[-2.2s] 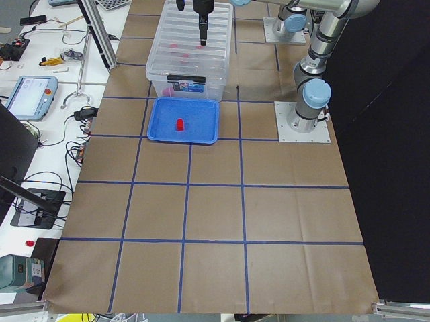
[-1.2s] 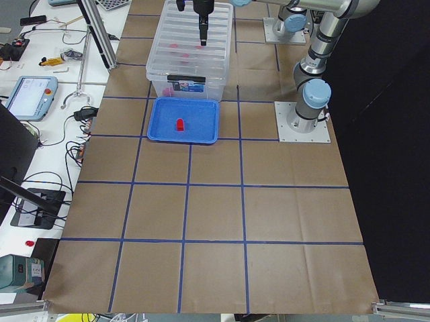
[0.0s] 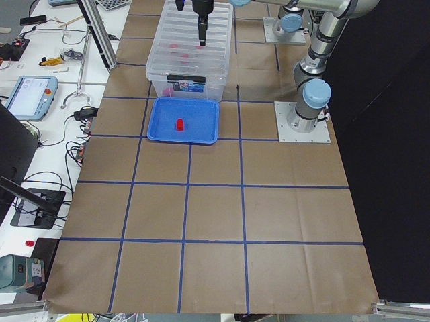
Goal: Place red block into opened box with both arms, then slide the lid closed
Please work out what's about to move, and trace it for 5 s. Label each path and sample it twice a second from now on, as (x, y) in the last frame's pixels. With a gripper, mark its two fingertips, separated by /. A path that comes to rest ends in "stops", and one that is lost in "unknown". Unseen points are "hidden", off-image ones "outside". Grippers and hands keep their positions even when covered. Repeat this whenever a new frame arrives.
clear ribbed plastic lid: (193, 36) (193, 36) (193, 36) (193, 36) (193, 36) (194, 35) (194, 32) (195, 30) (195, 26) (196, 21) (197, 18)
robot's left gripper: (203, 46)/(204, 32) (200, 48)/(208, 35) (197, 52)/(212, 42) (192, 59)/(210, 53) (188, 78)/(207, 74) (179, 95)/(198, 93) (174, 111)/(193, 110) (171, 121)/(189, 120) (171, 123)/(188, 122) (172, 125)/(188, 124) (174, 126)/(184, 126)
robot's right gripper: outside outside outside (203, 2)/outside (205, 6)/outside (206, 7)/outside (206, 5)/outside (206, 2)/outside outside outside outside

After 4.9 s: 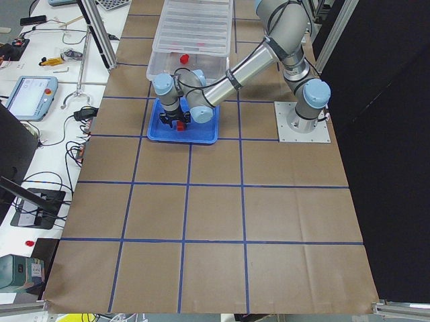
red block: (180, 125) (183, 112) (186, 99) (189, 87) (193, 76) (196, 65) hidden hidden hidden hidden hidden
clear ribbed plastic lid: (197, 18) (197, 15) (197, 13) (198, 10) stops
robot's left gripper: (174, 126)/(185, 126) (173, 122)/(180, 122) (180, 103)/(187, 103) (188, 80)/(195, 79) (194, 62)/(201, 61) (194, 66)/(201, 65) (196, 78)/(202, 77) (195, 85)/(201, 85) (190, 84)/(202, 83) (189, 70)/(206, 69) (194, 50)/(212, 47)

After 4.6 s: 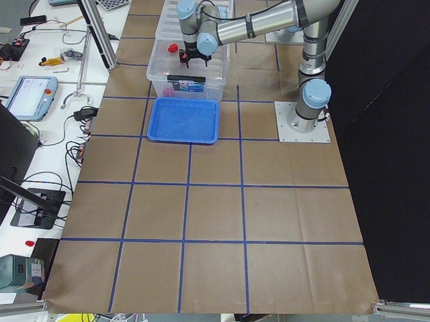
robot's left gripper: (190, 68)/(206, 66) (194, 48)/(213, 44) (198, 40)/(215, 33) (198, 45)/(206, 34) (202, 42)/(205, 29) stops

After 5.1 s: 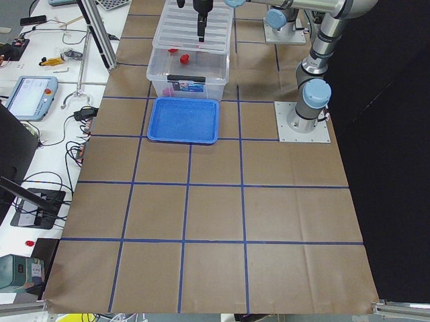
clear ribbed plastic lid: (197, 16) (196, 19) (196, 22) (195, 25) (195, 27) (195, 29) (194, 31) (194, 33) stops
robot's right gripper: outside outside outside outside outside outside outside (209, 1)/outside (209, 3)/outside (207, 1)/outside outside

